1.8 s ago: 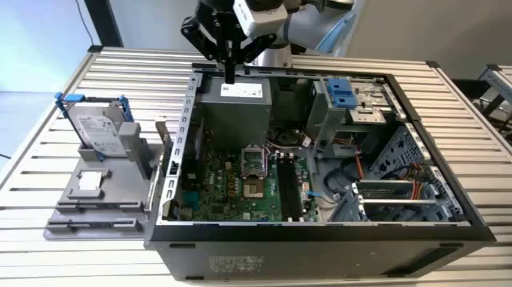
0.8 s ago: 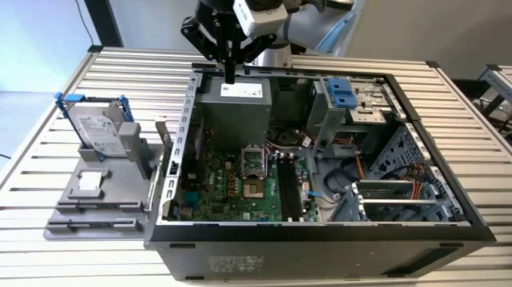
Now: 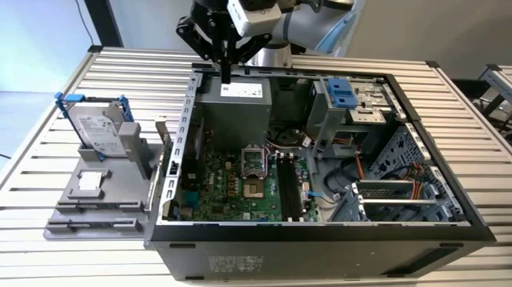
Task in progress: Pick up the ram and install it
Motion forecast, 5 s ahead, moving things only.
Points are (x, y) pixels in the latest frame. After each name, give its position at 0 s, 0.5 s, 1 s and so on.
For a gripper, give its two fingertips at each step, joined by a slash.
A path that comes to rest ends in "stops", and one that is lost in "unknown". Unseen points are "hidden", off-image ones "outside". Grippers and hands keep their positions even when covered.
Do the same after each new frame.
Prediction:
gripper: (227, 81)/(227, 81) (215, 80)/(215, 80) (205, 79)/(205, 79) (193, 78)/(193, 78) (183, 78)/(183, 78) (173, 77)/(173, 77) (161, 76)/(161, 76) (147, 76)/(147, 76) (132, 75)/(132, 75) (122, 75)/(122, 75) (107, 74)/(107, 74)

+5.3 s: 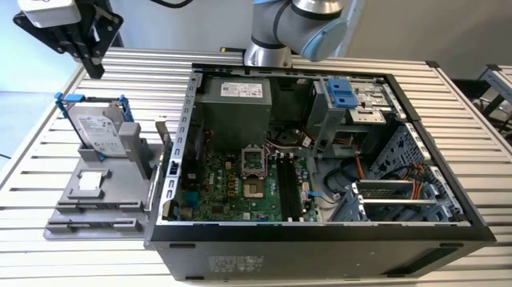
gripper: (97, 74)/(97, 74) (82, 73)/(82, 73) (74, 75)/(74, 75) (66, 81)/(66, 81) (60, 91)/(60, 91) (52, 102)/(52, 102) (45, 113)/(45, 113) (39, 126)/(39, 126) (36, 137)/(36, 137) stops

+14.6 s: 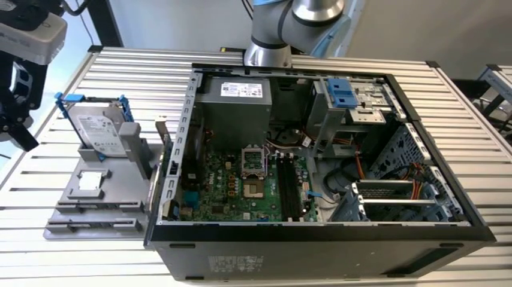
gripper: (30, 144)/(30, 144) (32, 147)/(32, 147) (35, 146)/(35, 146) (41, 143)/(41, 143) (46, 133)/(46, 133) (46, 130)/(46, 130) (44, 129)/(44, 129) (42, 129)/(42, 129) (40, 130)/(40, 130) (37, 132)/(37, 132) (33, 140)/(33, 140)

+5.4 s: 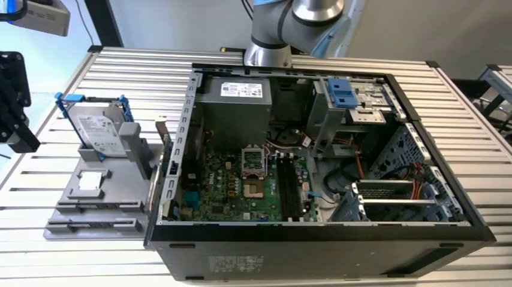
gripper: (31, 147)/(31, 147) (32, 149)/(32, 149) (33, 149)/(33, 149) (33, 149)/(33, 149) (33, 149)/(33, 149) (33, 149)/(33, 149) (36, 147)/(36, 147) (40, 142)/(40, 142) (36, 143)/(36, 143) (46, 117)/(14, 163) (50, 112)/(10, 168)

